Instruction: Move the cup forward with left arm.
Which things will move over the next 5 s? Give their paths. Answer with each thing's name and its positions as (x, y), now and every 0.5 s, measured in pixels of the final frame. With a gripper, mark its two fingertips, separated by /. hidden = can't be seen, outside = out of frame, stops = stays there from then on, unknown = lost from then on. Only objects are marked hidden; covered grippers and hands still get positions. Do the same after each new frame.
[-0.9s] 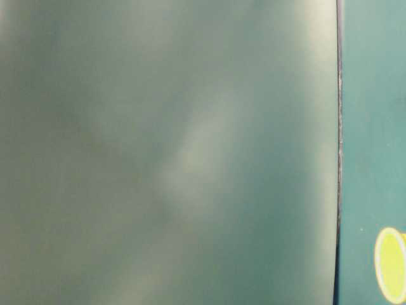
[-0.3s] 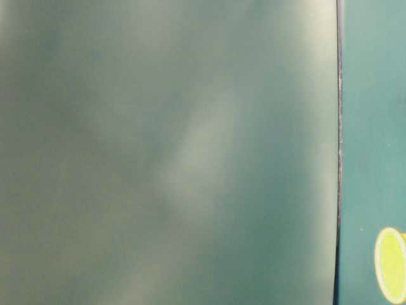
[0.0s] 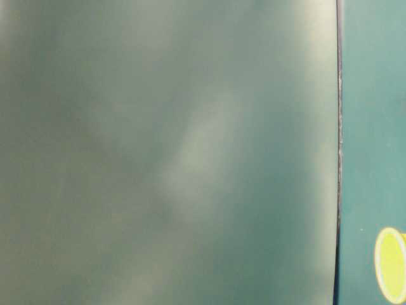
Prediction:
yellow plastic cup: (393, 265) (393, 265) (393, 265) (393, 265) (394, 260) (394, 256) (396, 255) (401, 262) (403, 274) hidden hidden
black robot gripper: outside outside outside (398, 290)/(405, 304) (401, 271)/(405, 286) (401, 258)/(405, 273) (403, 254)/(405, 273) (405, 262)/(405, 290) (405, 272)/(405, 301) (405, 283)/(405, 304) outside

